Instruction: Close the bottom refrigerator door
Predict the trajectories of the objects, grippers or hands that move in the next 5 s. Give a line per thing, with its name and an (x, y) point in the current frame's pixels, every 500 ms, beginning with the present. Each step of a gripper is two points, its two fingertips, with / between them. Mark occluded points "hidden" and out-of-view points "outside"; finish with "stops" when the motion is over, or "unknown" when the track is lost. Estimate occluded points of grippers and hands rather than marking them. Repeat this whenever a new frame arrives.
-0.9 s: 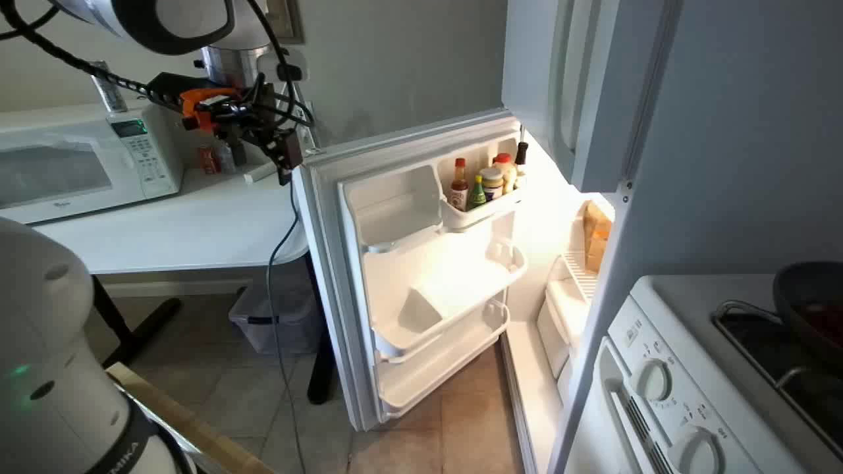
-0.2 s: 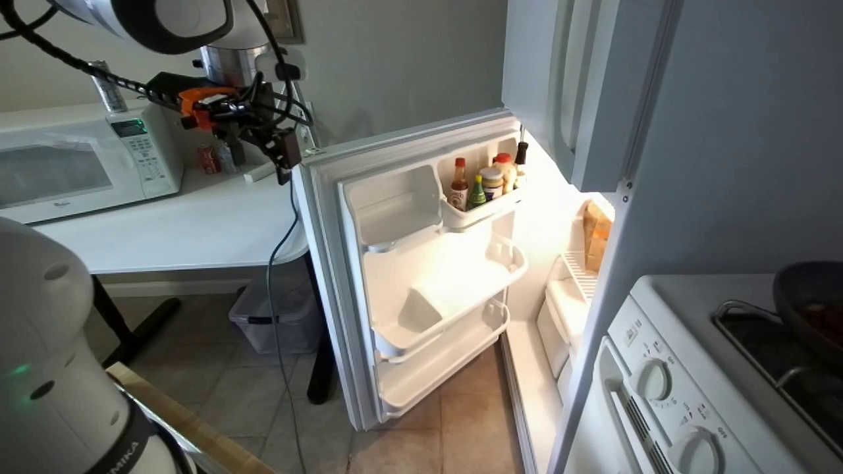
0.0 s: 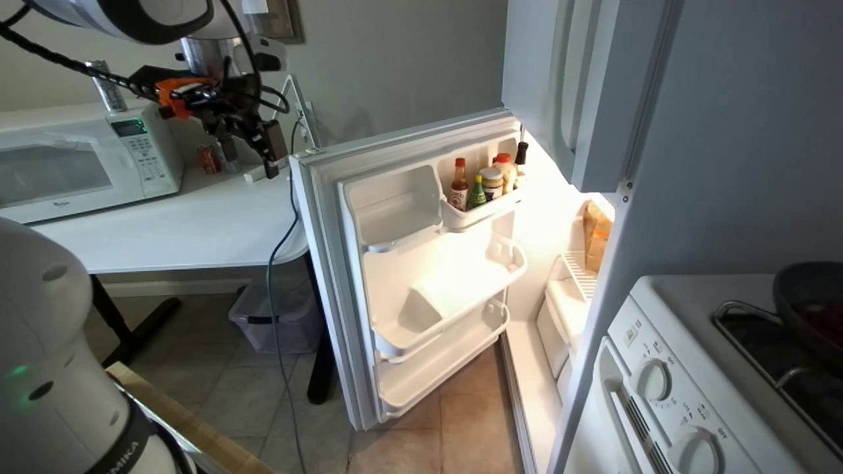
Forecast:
white refrigerator door with shelves: (410, 263) (410, 263) (410, 263) (410, 263) (410, 263) (410, 263) (411, 264) (416, 268) (444, 282) (475, 295) (523, 303)
gripper: (274, 176)/(236, 161) (245, 153)/(222, 145) (259, 151)/(254, 149) (276, 157)/(276, 157) (279, 160)/(279, 160) (286, 163)/(286, 163) (300, 169)/(300, 169) (313, 173)/(313, 173) (346, 177)/(346, 177) (377, 166)/(377, 166) (382, 167)/(382, 167)

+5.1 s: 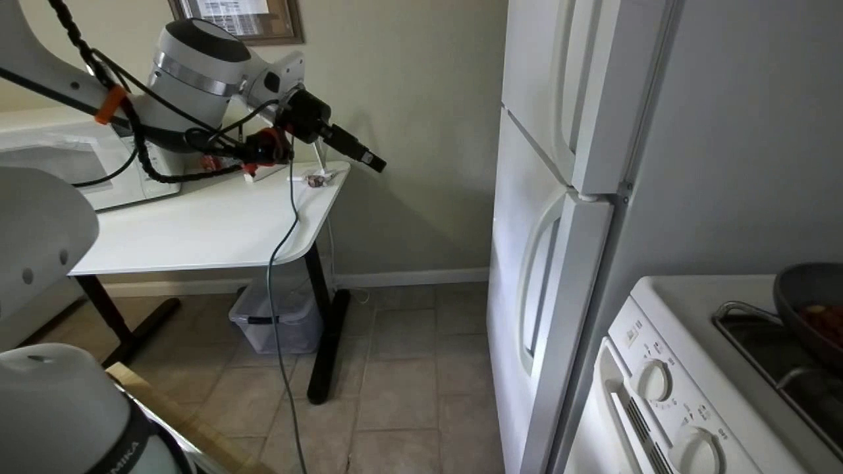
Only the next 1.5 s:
gripper: (385, 167)/(385, 167) (441, 161)/(441, 161) (498, 187)/(498, 187) (510, 194)/(510, 194)

